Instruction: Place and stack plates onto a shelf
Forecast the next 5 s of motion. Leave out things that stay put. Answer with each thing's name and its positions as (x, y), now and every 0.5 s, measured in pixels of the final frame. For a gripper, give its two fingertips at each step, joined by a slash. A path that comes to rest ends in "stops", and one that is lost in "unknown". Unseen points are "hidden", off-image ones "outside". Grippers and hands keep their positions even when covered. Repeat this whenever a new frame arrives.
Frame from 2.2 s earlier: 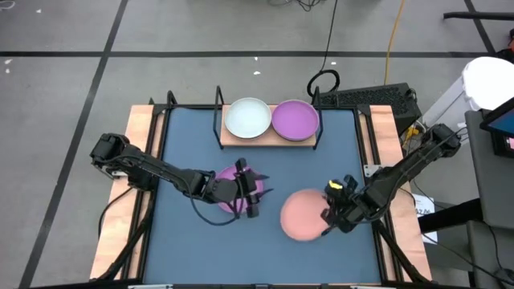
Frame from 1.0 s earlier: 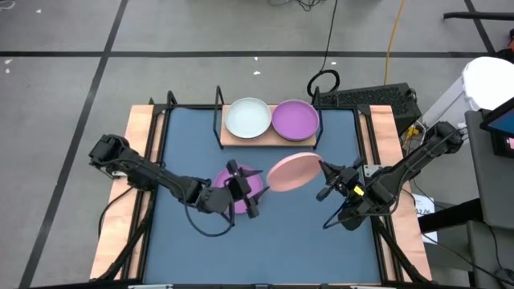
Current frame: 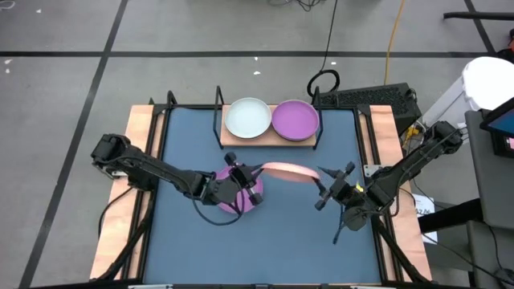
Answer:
pink plate: (290, 172) (278, 180) (265, 188) (260, 193) (262, 199) (266, 198) (270, 196) (275, 179) (283, 140) (288, 104) (292, 97)
robot's left gripper: (264, 167)/(264, 168) (257, 163)/(257, 164) (248, 168)/(248, 169) (240, 174)/(241, 174) (243, 184)/(244, 184) (245, 182)/(246, 183) (251, 179)/(252, 181) (259, 159)/(264, 171) (250, 145)/(253, 159) (249, 151)/(249, 166) (249, 152)/(249, 166)
robot's right gripper: (312, 171)/(317, 165) (307, 184)/(311, 173) (295, 182)/(301, 173) (279, 189)/(283, 184) (281, 189)/(285, 184) (281, 186)/(284, 182) (287, 179)/(287, 179) (289, 171)/(289, 171) (301, 123)/(301, 123) (302, 85)/(302, 85) (301, 77)/(301, 77)

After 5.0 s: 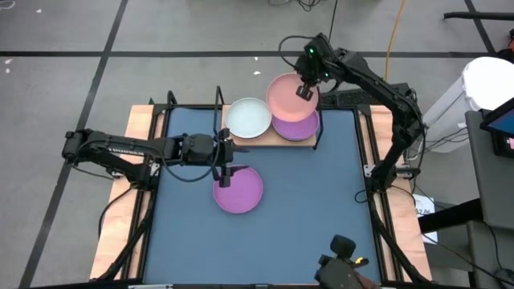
pink plate: (292, 97) (294, 107) (297, 109) (298, 112) (299, 115) stops
robot's left gripper: (249, 152)/(249, 166) (249, 154)/(249, 168) (249, 155)/(249, 169) (249, 155)/(249, 169) (249, 158)/(249, 172) (249, 159)/(249, 173) (249, 166)/(249, 180) (245, 183)/(245, 196) (235, 210)/(234, 223) (234, 208)/(233, 220) (235, 209)/(235, 210)
robot's right gripper: (301, 77)/(301, 77) (302, 86)/(302, 86) (302, 88)/(302, 88) (302, 88)/(302, 88) (304, 92)/(305, 91) (298, 95)/(299, 90) (295, 128)/(296, 123) (301, 163)/(302, 157) (299, 193)/(299, 188) stops

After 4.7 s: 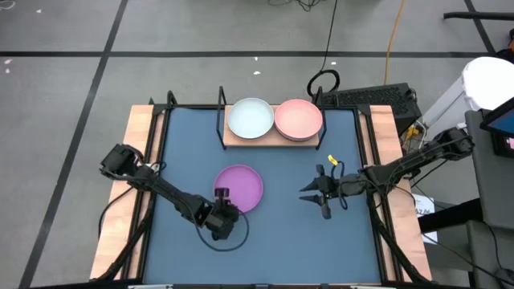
purple plate: (238, 189) (248, 178) (259, 167) (260, 142) (258, 117) (255, 114) (253, 112) (252, 113) stops
robot's left gripper: (234, 208)/(234, 215) (238, 210)/(238, 210) (254, 195)/(254, 195) (262, 163)/(262, 163) (261, 140)/(261, 140) (259, 133)/(260, 134) (257, 130)/(257, 131) (257, 130)/(257, 131) (255, 130)/(255, 131) (256, 131)/(256, 132) (258, 130)/(259, 134)

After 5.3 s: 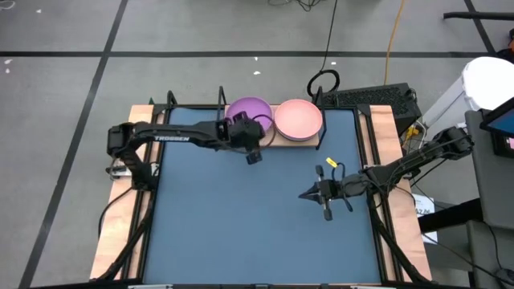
robot's left gripper: (259, 134)/(261, 138) (264, 171)/(264, 171) (237, 175)/(237, 175) (220, 175)/(220, 175) (217, 177)/(217, 177) (211, 178)/(211, 178) (209, 178)/(209, 178) (206, 174)/(206, 174) (205, 173)/(205, 173) stops
robot's right gripper: (298, 196)/(298, 196) (298, 195)/(298, 195) (297, 194)/(297, 194) (305, 191)/(305, 191) (313, 188)/(313, 188) (316, 196)/(316, 196) (319, 196)/(319, 196) (324, 195)/(324, 195) (325, 188)/(325, 188) (323, 183)/(323, 183) (322, 175)/(322, 175)

